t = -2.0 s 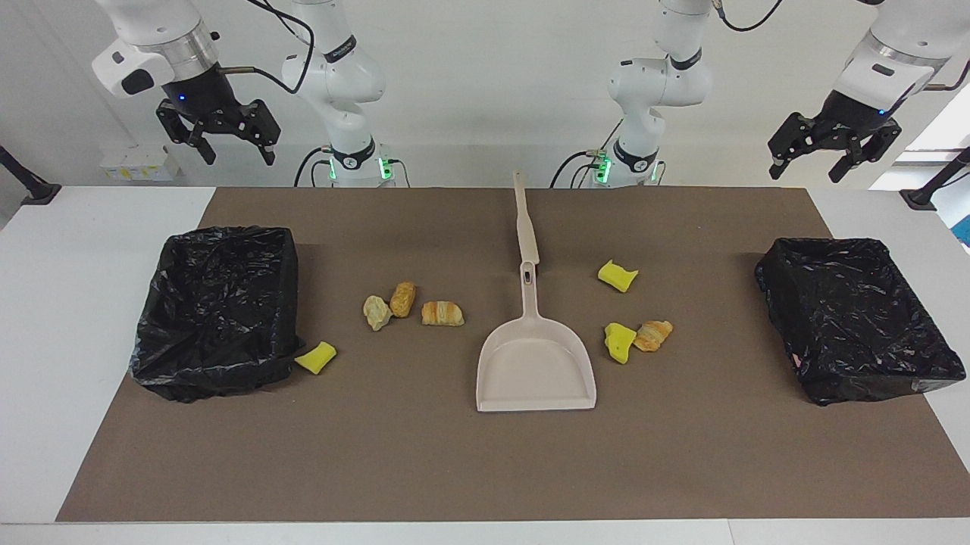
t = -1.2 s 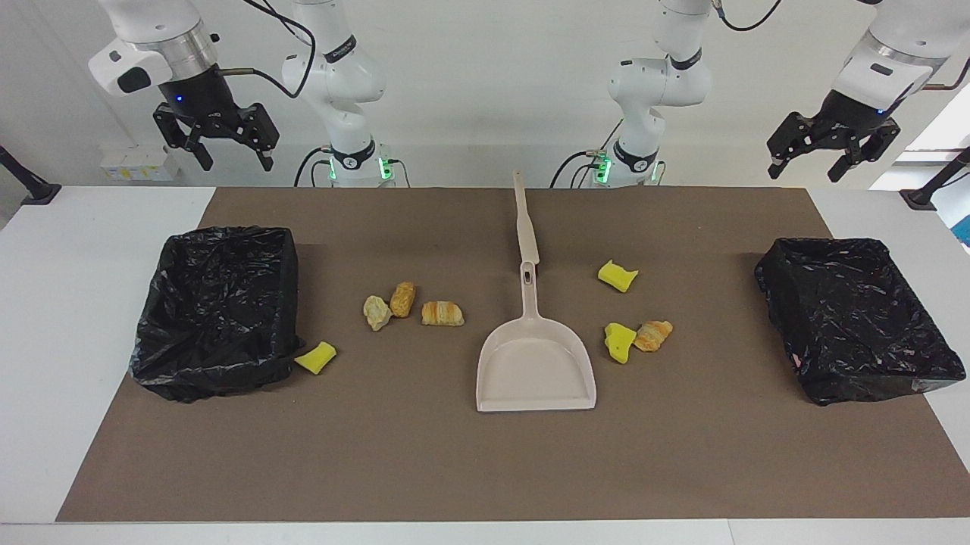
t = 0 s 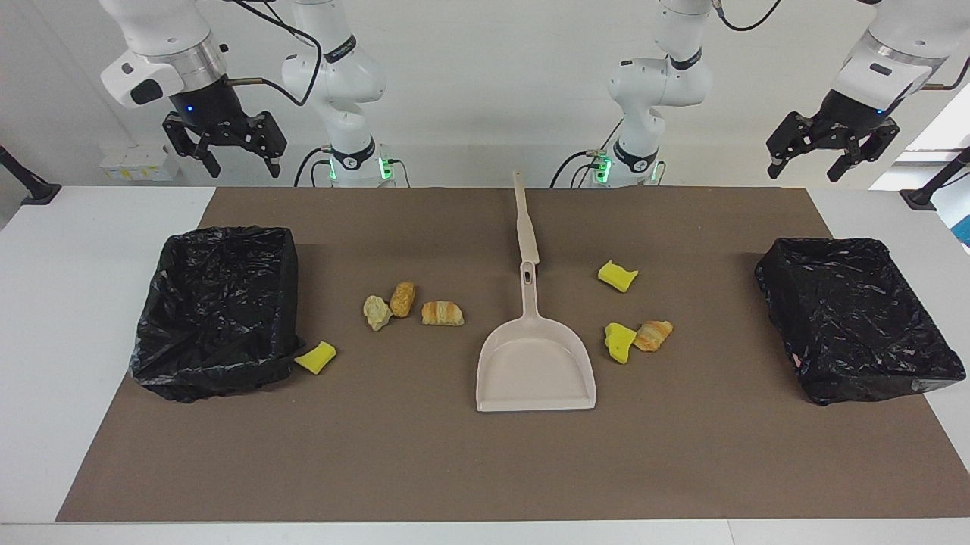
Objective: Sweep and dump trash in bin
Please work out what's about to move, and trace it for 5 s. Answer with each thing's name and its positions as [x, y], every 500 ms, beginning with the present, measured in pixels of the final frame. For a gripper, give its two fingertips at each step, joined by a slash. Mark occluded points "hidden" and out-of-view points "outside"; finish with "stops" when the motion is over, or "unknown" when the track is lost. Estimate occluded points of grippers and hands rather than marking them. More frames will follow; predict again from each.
robot's left gripper: [776, 174]/[832, 176] [776, 174]/[832, 176] [776, 174]/[831, 176] [775, 174]/[830, 176] [775, 174]/[830, 176] [772, 174]/[828, 176] [702, 187]/[756, 193] [590, 199]/[635, 200] [537, 197]/[576, 200] [506, 197]/[541, 201] [503, 196]/[538, 200]
robot's right gripper: [219, 174]/[274, 174] [219, 177]/[274, 177] [220, 177]/[276, 177] [222, 178]/[278, 178] [243, 180]/[299, 178] [252, 196]/[308, 193] [266, 200]/[321, 195] [271, 206]/[324, 201] [278, 214]/[330, 209] [292, 220]/[342, 213] [297, 218]/[347, 211]

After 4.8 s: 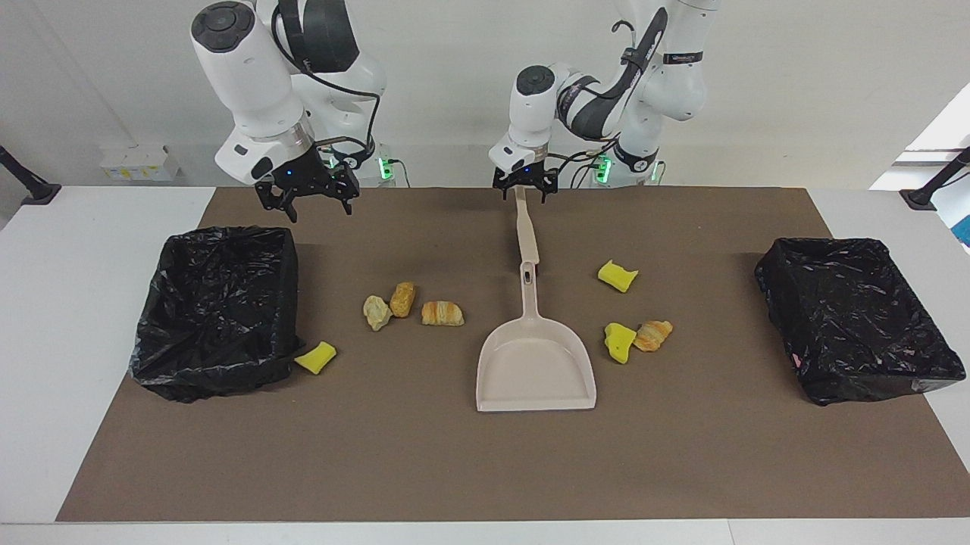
beige dustpan: [535, 359] [535, 359] [535, 359] [535, 359] [535, 359] [535, 359] [535, 359] [535, 359] [541, 353] [500, 341] [483, 339]
beige hand brush: [526, 229] [526, 229] [520, 235] [549, 251] [618, 275] [686, 305] [720, 319] [732, 325] [729, 325] [715, 327] [711, 324]
robot's left gripper: [505, 198]/[540, 201] [505, 197]/[536, 199] [513, 199]/[525, 200] [542, 211]/[552, 212] [605, 231]/[617, 231] [670, 254]/[683, 254] [707, 271]/[719, 271] [719, 276]/[731, 277] [715, 276]/[727, 278] [704, 278]/[717, 279] [702, 275]/[713, 276]
robot's right gripper: [297, 219]/[347, 212] [297, 219]/[347, 211] [298, 218]/[348, 210] [297, 219]/[348, 211] [376, 227]/[425, 220] [471, 252]/[518, 249] [509, 299]/[552, 293] [514, 303]/[549, 298] [523, 291]/[538, 289] [487, 270]/[502, 268] [449, 277]/[462, 270]

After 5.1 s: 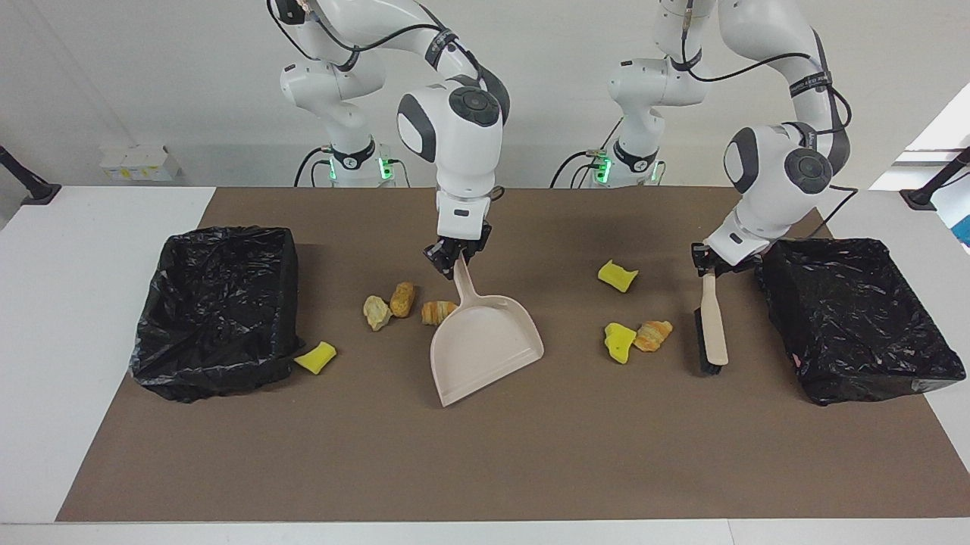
beige dustpan: [482, 339] [492, 335] [524, 333] [541, 326] [544, 324] [542, 324] [541, 323] [538, 321] stops
beige hand brush: [711, 322] [714, 319] [710, 310] [693, 310] [653, 307] [595, 298] [593, 276] [627, 244] [639, 238] [628, 266] [600, 282]
yellow sponge piece: [617, 276] [617, 276] [617, 276] [617, 276] [617, 276] [617, 276] [617, 276] [617, 276] [618, 280] [619, 294] [592, 303]
yellow sponge piece: [618, 342] [618, 342] [618, 342] [618, 342] [594, 343] [544, 341] [522, 336] stops
croissant piece: [653, 335] [653, 335] [653, 335] [653, 335] [625, 334] [569, 328] [546, 319] [544, 317] [542, 315] [541, 315] [534, 309]
robot's left gripper: [702, 274]/[714, 275] [705, 273]/[716, 274] [700, 265]/[712, 266] [677, 266]/[688, 265] [649, 265]/[661, 266] [588, 252]/[599, 255] [591, 225]/[602, 227] [601, 203]/[611, 198] [590, 206]/[597, 199] [581, 246]/[585, 239] [578, 269]/[585, 263]
robot's right gripper: [448, 278]/[460, 270] [441, 291]/[447, 279] [457, 307]/[459, 296] [476, 307]/[476, 304] [473, 311]/[473, 302] [472, 311]/[472, 299] [470, 311]/[471, 297] [467, 308]/[468, 295] [465, 306]/[466, 299] [463, 309]/[463, 294] [459, 312]/[460, 294]

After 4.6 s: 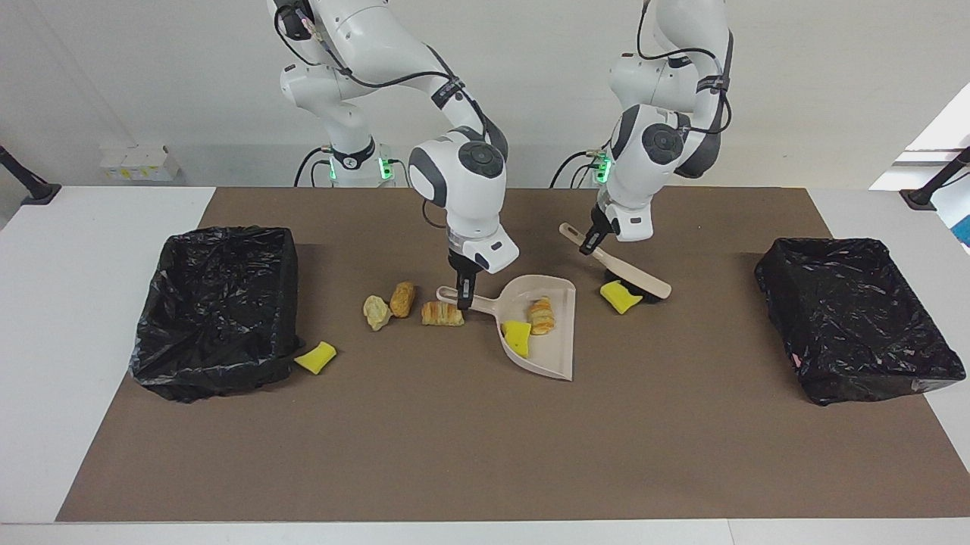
beige dustpan: [533, 321] [534, 318] [535, 315] [530, 319] [519, 321] [449, 318] [360, 311] [242, 287] [198, 278] [175, 266] [156, 249]
beige hand brush: [626, 272] [592, 284] [558, 296] [581, 268] [583, 243] [556, 228] [533, 218] stops
yellow sponge piece: [620, 297] [583, 305] [546, 313] [549, 311] [542, 311] [477, 306] [391, 299] [279, 279] [238, 276] [229, 285] [233, 310]
yellow sponge piece: [517, 338] [518, 333] [520, 329] [516, 332] [504, 335] [432, 333] [339, 325] [218, 298] [178, 289] [169, 278] [172, 267]
croissant piece: [541, 315] [531, 307] [522, 298] [520, 305] [510, 307] [443, 302] [357, 292] [249, 267] [210, 262] [219, 267] [255, 286]
robot's left gripper: [583, 254]/[588, 246] [573, 269]/[581, 264] [544, 254]/[555, 255] [564, 226]/[575, 226] [574, 198]/[585, 198] [542, 185]/[552, 185] [526, 185]/[536, 184] [525, 186]/[537, 186] [521, 197]/[556, 198] [568, 196]/[612, 200] [622, 175]/[673, 180]
robot's right gripper: [463, 309]/[463, 294] [457, 313]/[459, 295] [460, 309]/[461, 297] [459, 308]/[460, 296] [441, 309]/[443, 297] [371, 308]/[374, 294] [254, 296]/[262, 282] [133, 247]/[146, 234] [96, 231]/[110, 219] [74, 217]/[87, 204] [45, 194]/[56, 181]

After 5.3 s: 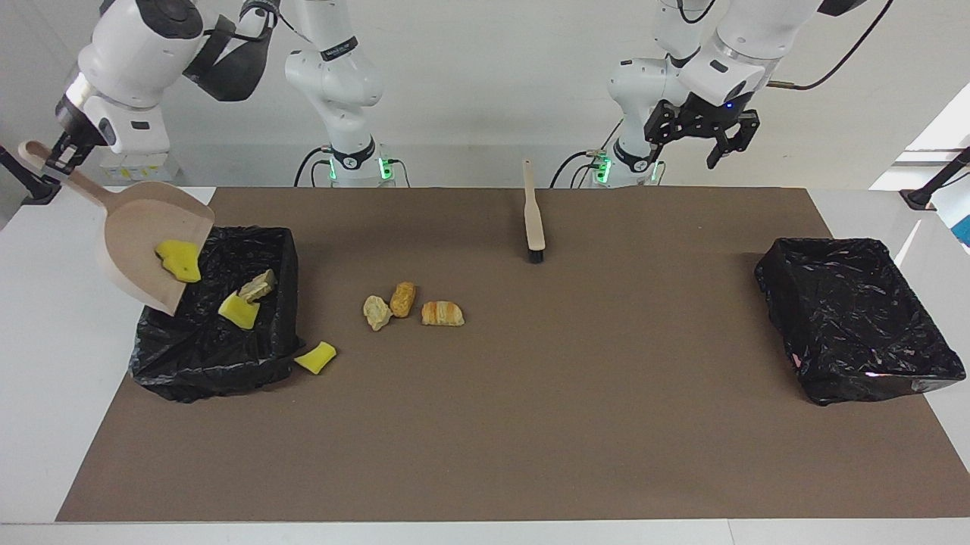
beige dustpan: [149, 238] [150, 229] [202, 248] [259, 281] [331, 314] [430, 337] [523, 354] [548, 362] stops
yellow sponge piece: [179, 260] [204, 292] hidden [205, 292] stops
robot's left gripper: [658, 156]/[711, 162] [679, 152]/[733, 159] [707, 161]/[764, 169] [725, 166]/[783, 173] [725, 166]/[783, 173] [725, 166]/[783, 173] [725, 166]/[783, 173] [725, 166]/[783, 173] [726, 171]/[784, 178] [716, 200]/[774, 208] [638, 251]/[689, 261]
robot's right gripper: [53, 177]/[63, 164] [63, 162]/[72, 150] [112, 186]/[124, 175] [188, 206]/[205, 198] [292, 233]/[309, 228] [410, 260]/[426, 258] [510, 274]/[526, 274] [535, 289]/[552, 289] [522, 269]/[565, 269] [525, 216]/[565, 217] [516, 187]/[552, 188]

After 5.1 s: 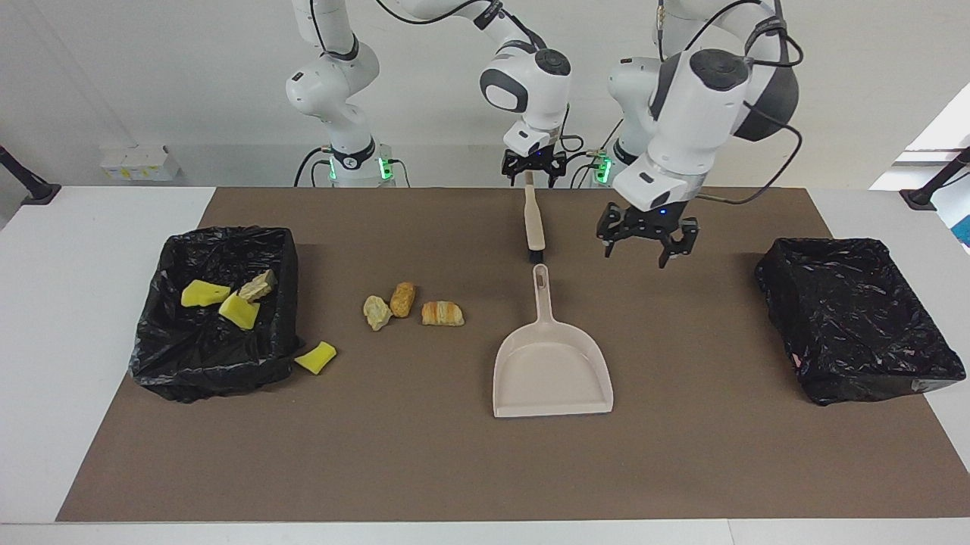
beige dustpan: [552, 365] [552, 365] [552, 365] [552, 365] [559, 359] [569, 346] [571, 327] [562, 316] [557, 308] [549, 299] [550, 295]
beige hand brush: [533, 221] [533, 221] [524, 223] [491, 229] [430, 253] [364, 290] [320, 323] [387, 306] [429, 290] [399, 285] [402, 280]
yellow sponge piece: [315, 357] [315, 357] [315, 357] [315, 357] [315, 357] [315, 357] [312, 357] [378, 338] [425, 326] stops
pale bread chunk: [376, 312] [376, 312] [376, 312] [376, 312] [376, 312] [376, 312] [376, 312] [398, 305] [415, 296] stops
golden bread roll: [403, 298] [403, 298] [403, 298] [403, 298] [403, 298] [403, 298] [403, 298] [416, 293] [433, 281] stops
robot's left gripper: [609, 255]/[659, 264] [524, 273]/[566, 278] [526, 295]/[566, 299] [531, 305]/[567, 308] [550, 313]/[565, 315] [604, 291]/[616, 299] [613, 287]/[622, 297] [605, 279]/[612, 289] [604, 279]/[610, 290] [596, 274]/[601, 284] [598, 271]/[603, 282]
robot's right gripper: [514, 185]/[549, 186] [517, 182]/[543, 183] [524, 184]/[533, 184] [499, 190]/[509, 192] [442, 200]/[453, 202] [354, 240]/[366, 242] [310, 276]/[322, 277] [376, 257]/[387, 257] [417, 240]/[428, 239] [389, 236]/[400, 236] [405, 238]/[415, 239]

